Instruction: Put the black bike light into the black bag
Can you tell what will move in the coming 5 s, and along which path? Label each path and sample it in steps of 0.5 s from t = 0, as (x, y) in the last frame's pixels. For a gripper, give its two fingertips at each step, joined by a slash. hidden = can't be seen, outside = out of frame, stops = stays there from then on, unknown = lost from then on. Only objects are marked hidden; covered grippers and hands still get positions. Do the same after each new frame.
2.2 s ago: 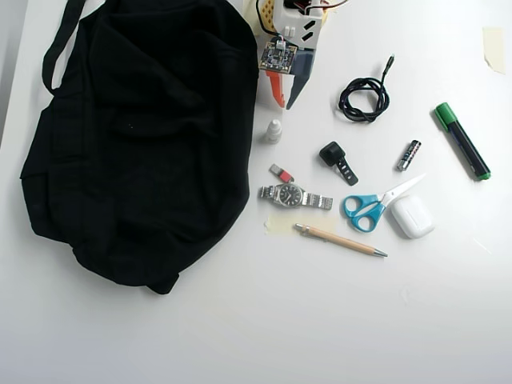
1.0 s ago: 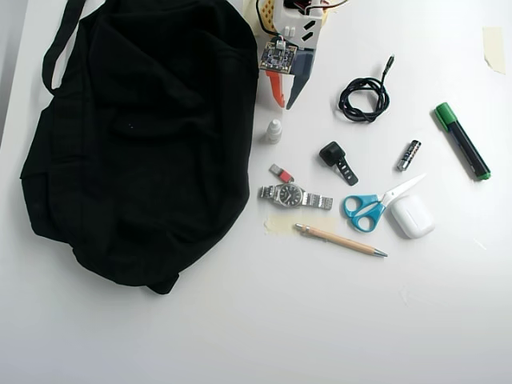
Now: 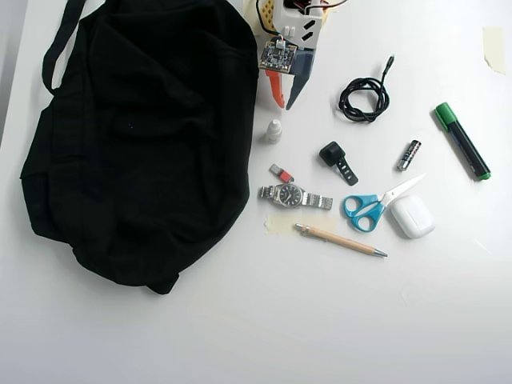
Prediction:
orange and grey gripper: (282, 107)/(288, 109) (309, 108)/(315, 108) (326, 119)/(335, 118) (326, 145)/(341, 139) (308, 156)/(342, 145) (307, 158)/(354, 145) (321, 155)/(370, 143) (309, 154)/(361, 145) (308, 157)/(356, 148) (317, 158)/(354, 150) (328, 159)/(353, 152)

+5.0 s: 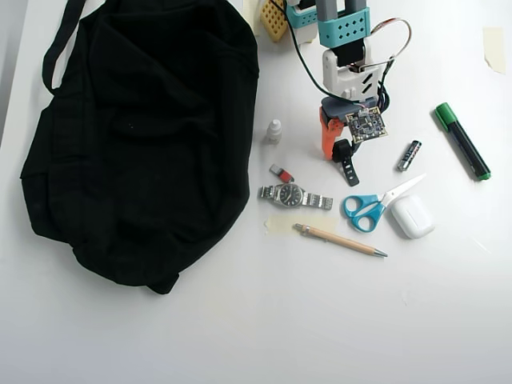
black bike light with strap: (345, 161) (334, 152) (304, 130) (205, 110) (155, 124) (149, 129) stops
orange and grey gripper: (328, 159)/(353, 152) (319, 152)/(342, 145) (289, 130)/(313, 127) (189, 111)/(216, 118) (154, 109)/(186, 122) (217, 82)/(264, 103) (311, 120)/(319, 121) (305, 118)/(312, 120) (299, 116)/(305, 118) (295, 111)/(301, 113) (294, 101)/(299, 103)

